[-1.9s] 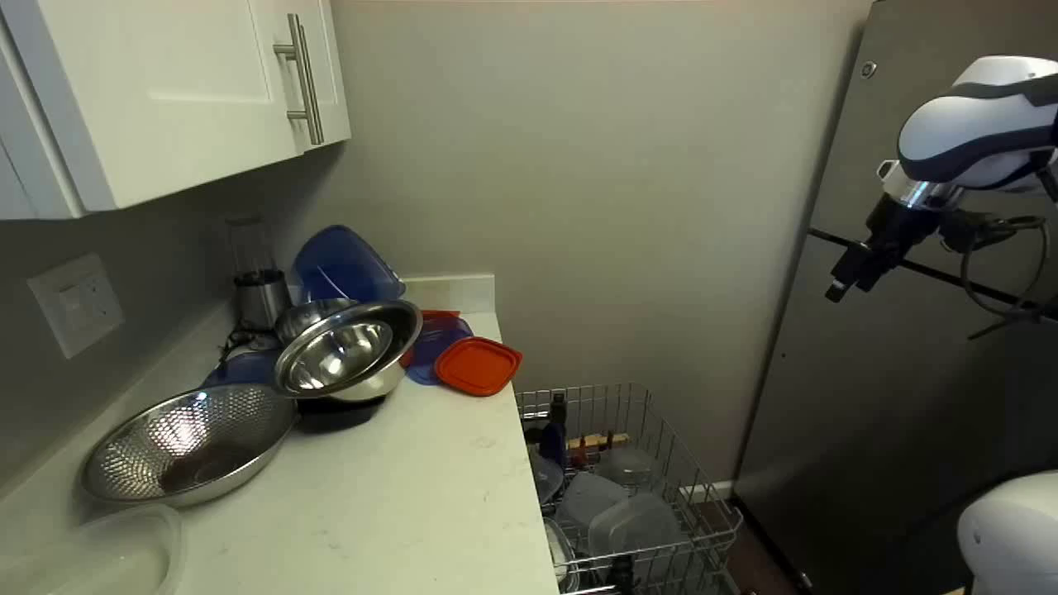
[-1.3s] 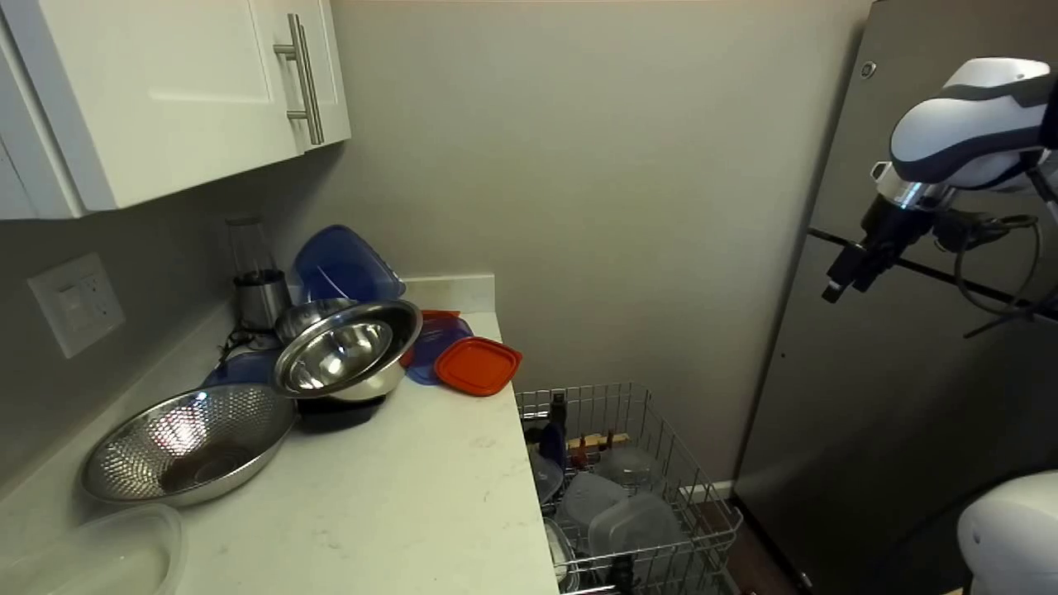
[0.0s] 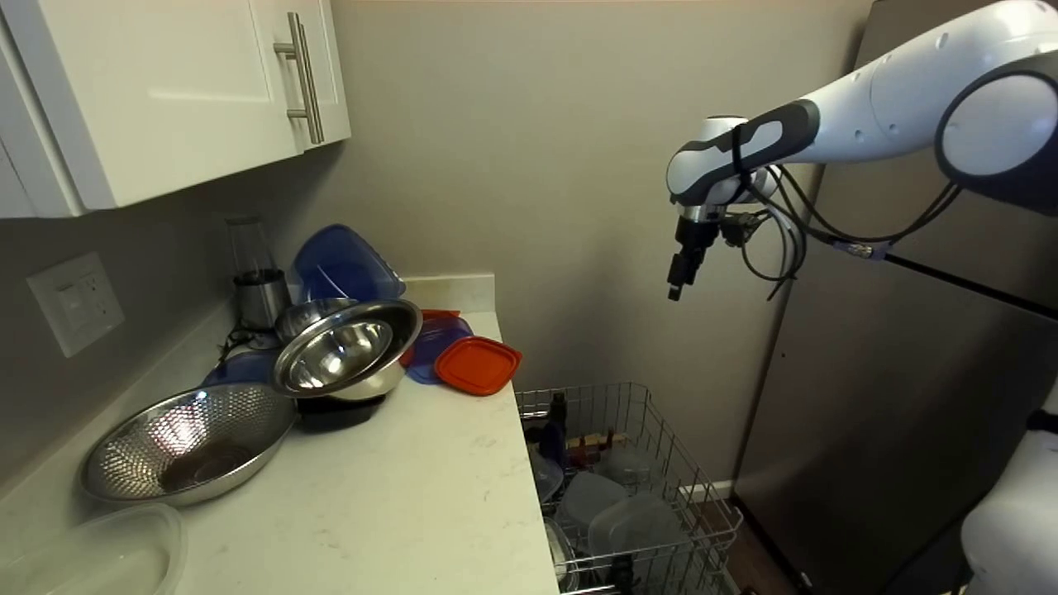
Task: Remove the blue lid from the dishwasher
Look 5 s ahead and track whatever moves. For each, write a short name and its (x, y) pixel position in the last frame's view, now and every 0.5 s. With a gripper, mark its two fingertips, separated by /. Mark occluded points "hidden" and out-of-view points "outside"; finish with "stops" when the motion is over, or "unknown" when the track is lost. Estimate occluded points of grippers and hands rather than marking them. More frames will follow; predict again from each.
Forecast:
gripper: (688, 285)/(674, 299) (645, 297)/(625, 304) (617, 331)/(594, 334) (608, 355)/(584, 358) (607, 354)/(584, 355) (603, 357)/(580, 359) (588, 377)/(565, 378) (570, 414)/(544, 411) (570, 423)/(542, 419) stops

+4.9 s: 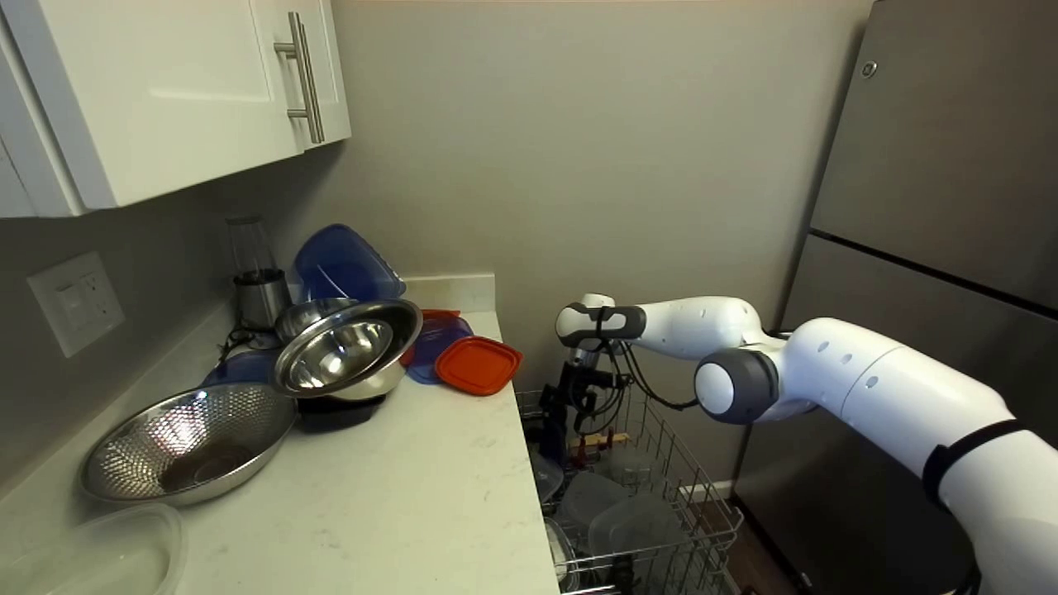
round dark blue lid: (552, 450) (552, 450) (552, 447) (551, 445) (550, 443) (548, 403) (549, 372) (551, 352) (550, 322) (541, 303) (527, 299)
gripper: (576, 429)/(548, 426) (574, 429)/(545, 426) (572, 438)/(548, 436) (564, 441)/(554, 440) (560, 423)/(556, 423) (555, 378)/(551, 377) (557, 350)/(553, 349) (563, 329)/(559, 328) (560, 298)/(555, 298) (564, 273)/(560, 271) (550, 286)/(547, 284)

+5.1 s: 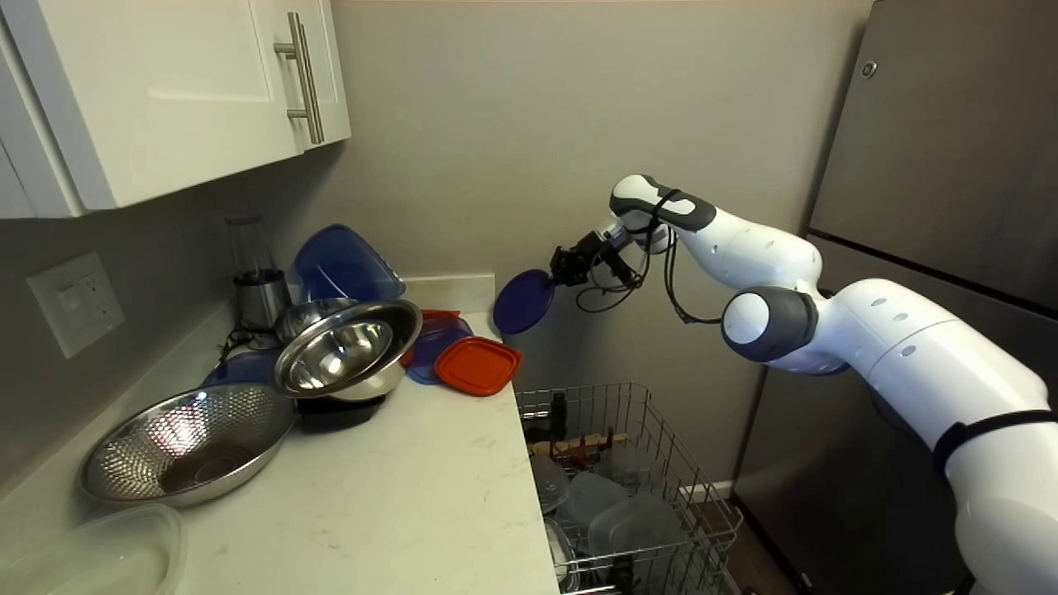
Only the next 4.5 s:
round dark blue lid: (522, 302) (510, 305) (493, 317) (483, 325) (471, 333) (461, 341) stops
square red lid: (476, 365) (475, 367) (472, 378) (470, 385) (467, 391) stops
gripper: (547, 289)/(544, 286) (536, 291)/(534, 288) (520, 308)/(518, 305) (513, 320)/(512, 317) (503, 329)/(502, 327) (494, 336)/(492, 331) (500, 336)/(494, 323) (516, 313)/(507, 298) (528, 312)/(514, 302) (529, 312)/(514, 302)

